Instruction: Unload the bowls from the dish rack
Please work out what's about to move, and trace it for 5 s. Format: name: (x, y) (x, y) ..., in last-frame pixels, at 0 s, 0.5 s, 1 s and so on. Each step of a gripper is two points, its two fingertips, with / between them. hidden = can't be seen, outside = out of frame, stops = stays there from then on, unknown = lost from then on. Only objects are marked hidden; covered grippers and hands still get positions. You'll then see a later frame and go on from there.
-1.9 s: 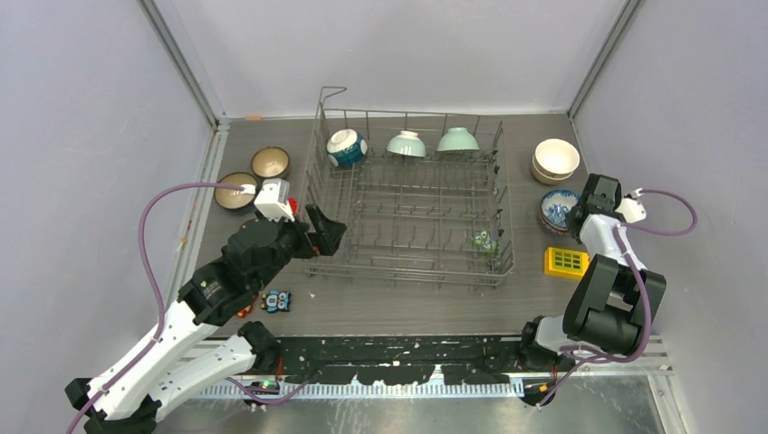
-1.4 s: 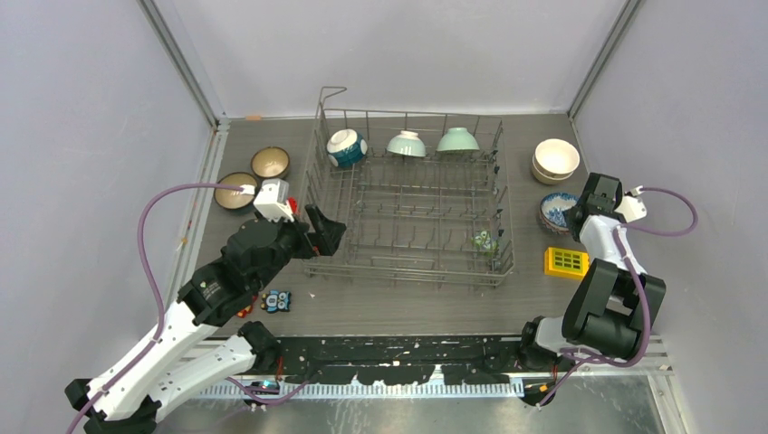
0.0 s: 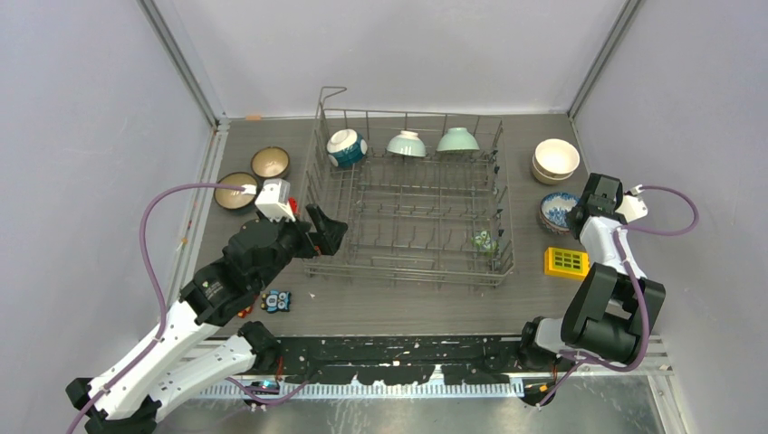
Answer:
robot's left gripper: (313, 224)/(347, 224) (313, 224)/(348, 223) (314, 224)/(348, 223) (311, 222)/(346, 223) (296, 196)/(337, 201) (277, 173)/(317, 170) (294, 189)/(324, 185) (309, 197)/(326, 194) (314, 199)/(331, 197) (317, 201)/(334, 199) (316, 207)/(333, 205)
robot's right gripper: (576, 227)/(578, 230) (575, 228)/(576, 231) (573, 224)/(579, 236) (572, 159)/(587, 177) (463, 143)/(483, 146) (453, 183)/(473, 187) (451, 185)/(470, 190) (445, 181)/(467, 190) (458, 177)/(481, 187) (475, 165)/(497, 179) (474, 157)/(484, 175)

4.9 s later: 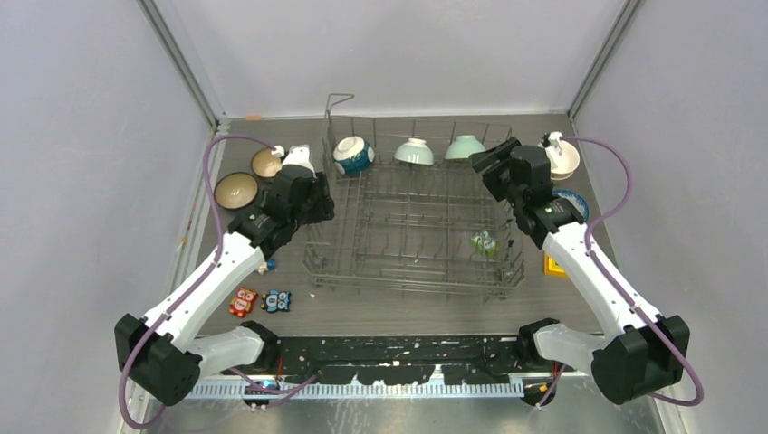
robot's left gripper: (316, 205)/(333, 204) (315, 210)/(345, 209) (307, 205)/(343, 203) (297, 206)/(334, 203) (295, 206)/(332, 203) (295, 208)/(332, 204) stops
robot's right gripper: (473, 157)/(486, 174) (475, 160)/(481, 180) (477, 164)/(481, 182) (479, 155)/(481, 171) (476, 156)/(478, 168) (475, 156)/(476, 165) (473, 150)/(473, 155) (474, 146)/(474, 148) (472, 142)/(472, 143) (467, 137)/(467, 139) (466, 133)/(466, 134)

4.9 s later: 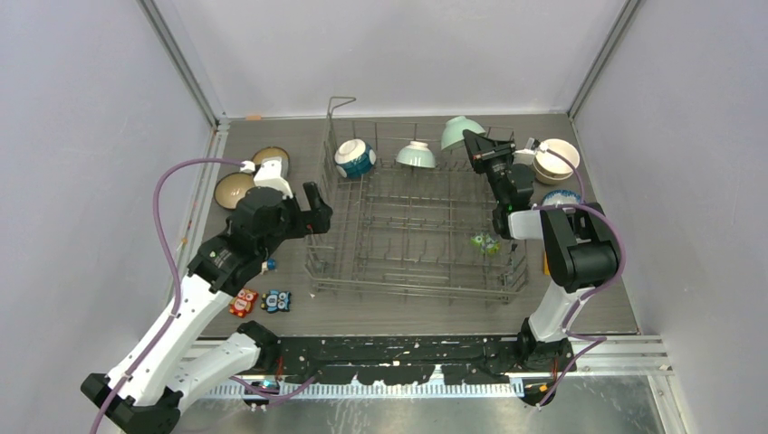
pale green bowl: (462, 133) (466, 141) (469, 142) (471, 129) (468, 129) (458, 156) (447, 182) (441, 202) stops
robot's left gripper: (293, 213)/(330, 209) (290, 213)/(328, 209) (288, 214)/(325, 209) (284, 213)/(321, 208) (282, 201)/(321, 197) (282, 170)/(322, 166) (312, 172)/(348, 170) (369, 167)/(398, 167) (404, 187)/(429, 184) (409, 204)/(433, 201) (415, 206)/(427, 204)
robot's right gripper: (466, 133)/(466, 134) (469, 137)/(469, 138) (474, 138)/(475, 139) (472, 132)/(473, 133) (453, 122)/(454, 122) (430, 181)/(432, 180) (439, 193)/(441, 191) (436, 208)/(438, 206) (435, 218)/(436, 215) (425, 224)/(427, 221) (426, 222)/(427, 219)

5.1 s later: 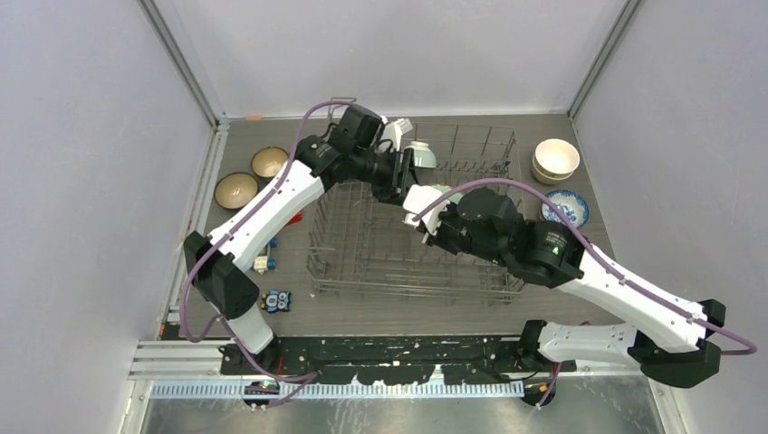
pale green bowl: (443, 203) (438, 198) (426, 195) (394, 179) (362, 190) (357, 196) (360, 198) (362, 198) (361, 199) (415, 195) (469, 191)
robot's left gripper: (416, 205)/(426, 204) (420, 205)/(421, 204) (413, 197)/(414, 197) (366, 177)/(368, 177) (330, 188)/(332, 188) (335, 191)/(336, 191) (338, 193)/(339, 193) (339, 194)/(341, 194) (339, 194)/(341, 194) (328, 185)/(365, 187) (297, 195)/(337, 195)
robot's right gripper: (425, 221)/(426, 219) (415, 223)/(416, 220) (405, 230)/(423, 194) (424, 138)/(471, 121) (393, 174)/(427, 168) (379, 183)/(407, 176) (376, 187)/(393, 182) (379, 186)/(392, 182) (386, 187)/(386, 187) (402, 192)/(403, 192) (511, 183)/(512, 183)

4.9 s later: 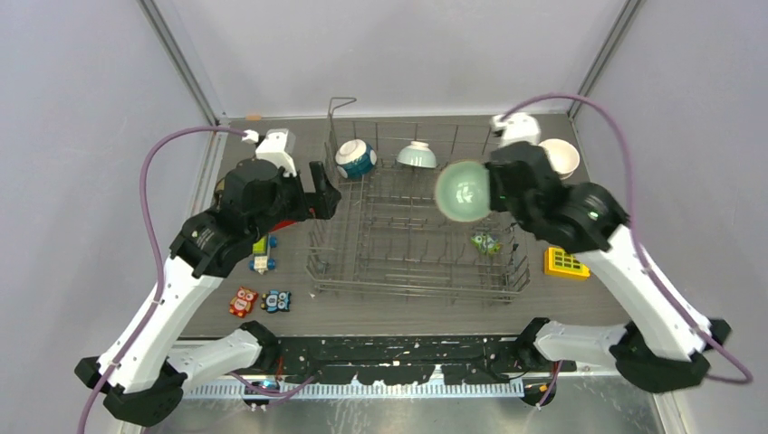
pale green bowl: (464, 191) (500, 191) (536, 192) (559, 197) (547, 200) (534, 199) (525, 197) (519, 195) (516, 192) (506, 188) (477, 222)
wire dish rack: (419, 209) (419, 209) (419, 209) (419, 209) (419, 209) (418, 209) (417, 211) (419, 207) (419, 198) (414, 183) (413, 179)
dark teal and white bowl: (355, 158) (355, 158) (355, 158) (355, 158) (355, 158) (355, 158) (356, 159) (356, 158) (354, 152) (344, 143) (342, 140)
pale ribbed bowl with white foot: (416, 156) (416, 156) (416, 156) (416, 156) (416, 156) (416, 156) (417, 157) (417, 155) (415, 147) (404, 132) (401, 128)
robot's left gripper: (300, 192)/(339, 193) (289, 209)/(329, 209) (297, 208)/(335, 207) (302, 183)/(342, 184) (303, 177)/(337, 177) (314, 184)/(338, 185) (314, 182)/(327, 182) (320, 175)/(321, 175) (321, 170)/(323, 170) (316, 159)/(317, 158) (303, 160)/(328, 151)
robot's right gripper: (493, 183)/(494, 183) (565, 223)/(566, 223) (580, 226)/(581, 227) (582, 216)/(583, 217) (570, 222)/(571, 223) (553, 215)/(554, 216) (547, 212)/(548, 213) (539, 209)/(540, 209) (540, 205)/(541, 206) (536, 199)/(537, 200) (498, 219)/(499, 219)

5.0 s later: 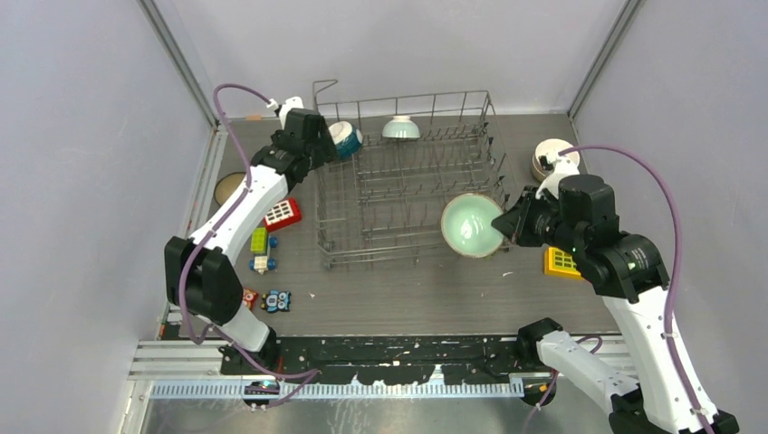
pale green bowl: (474, 225) (462, 280) (450, 302) (444, 295) stops
robot's left gripper: (303, 161)/(330, 151) (288, 161)/(323, 147) (282, 202)/(316, 190) (279, 215)/(312, 203) (277, 221)/(311, 209) (277, 223)/(311, 211) (277, 223)/(311, 212) (276, 224)/(311, 214) (271, 209)/(307, 199) stops
robot's right gripper: (496, 222)/(497, 222) (478, 276)/(479, 276) (470, 294)/(470, 294) (464, 291)/(465, 291) (462, 291)/(463, 291) (464, 298)/(464, 298) (454, 296)/(471, 299) (448, 257)/(477, 255) (413, 125)/(436, 140) (403, 103)/(412, 126) (410, 109)/(413, 131)

